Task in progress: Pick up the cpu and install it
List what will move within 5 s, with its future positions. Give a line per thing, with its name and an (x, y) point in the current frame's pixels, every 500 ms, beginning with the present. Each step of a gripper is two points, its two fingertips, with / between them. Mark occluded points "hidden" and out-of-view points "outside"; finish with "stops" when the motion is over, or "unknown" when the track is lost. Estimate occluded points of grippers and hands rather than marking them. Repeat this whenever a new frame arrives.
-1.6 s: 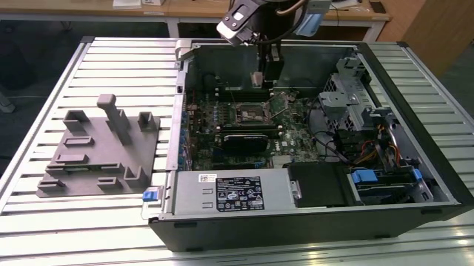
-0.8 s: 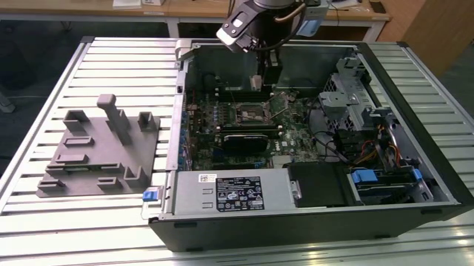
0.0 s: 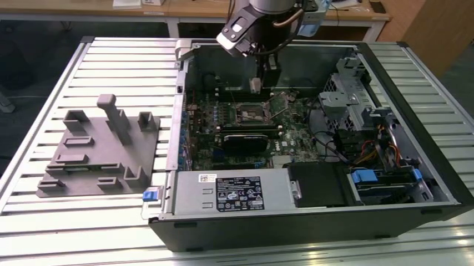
silver square CPU: (260, 86) (259, 87) (258, 88) (257, 89) (257, 91) (256, 92) (256, 94) (255, 95) (254, 97) stops
gripper: (263, 98)/(260, 84) (262, 100)/(259, 86) (260, 101)/(258, 87) (260, 102)/(257, 88) (259, 103)/(256, 89) (259, 105)/(256, 91) (258, 106)/(255, 93) (257, 108)/(255, 95) (257, 110)/(254, 97) stops

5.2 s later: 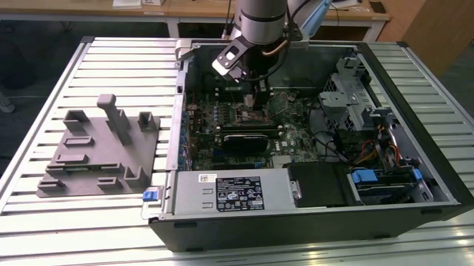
silver square CPU: (254, 100) (254, 103) (253, 104) (253, 106) (253, 107) (253, 109) stops
gripper: (256, 113)/(253, 100) (255, 115)/(253, 102) (255, 117)/(253, 103) (254, 118)/(252, 105) (254, 120)/(252, 106) (254, 121)/(252, 107) stops

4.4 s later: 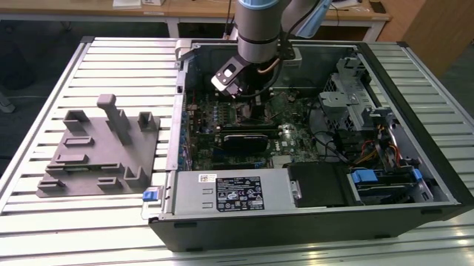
gripper: (253, 123)/(251, 110) (253, 124)/(251, 110) (252, 124)/(251, 111) (252, 124)/(251, 111) (252, 124)/(251, 111) (253, 125)/(251, 109) (253, 124)/(251, 109) (253, 121)/(251, 110) (252, 118)/(252, 111) (252, 113)/(252, 113) (252, 112)/(252, 112)

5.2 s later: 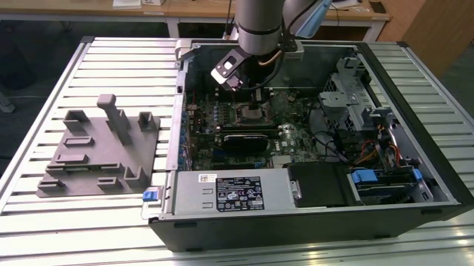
gripper: (252, 112)/(252, 112) (253, 111)/(253, 111) (253, 110)/(253, 110) (253, 108)/(253, 108) (253, 107)/(253, 107) (254, 104)/(254, 104) (255, 97)/(255, 97) (255, 98)/(255, 97) (257, 98)/(257, 98) (262, 98)/(262, 98) (267, 98)/(267, 98)

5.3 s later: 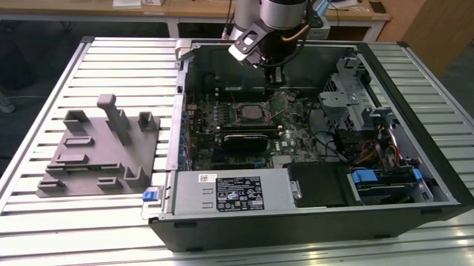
gripper: (267, 98)/(267, 98) (271, 99)/(271, 98) (274, 99)/(274, 99) (277, 99)/(277, 99) (280, 100)/(280, 100) (283, 100)/(283, 100) (286, 100)/(286, 100) (288, 100)/(288, 100) (290, 100)/(290, 100) stops

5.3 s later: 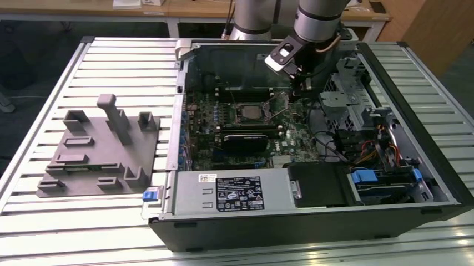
metal CPU socket load plate: (278, 104) (278, 104) (276, 103) (273, 103) (269, 102) (265, 102) (260, 103) (255, 109) (252, 112) stops
gripper: (292, 103)/(292, 103) (290, 103)/(290, 103) (287, 103)/(287, 103) (283, 103)/(282, 103) (278, 103)/(278, 103) (273, 104)/(273, 103) (271, 104)/(271, 104) (268, 105)/(268, 104) (264, 105)/(263, 105) (261, 106)/(261, 106) (256, 108)/(256, 108)

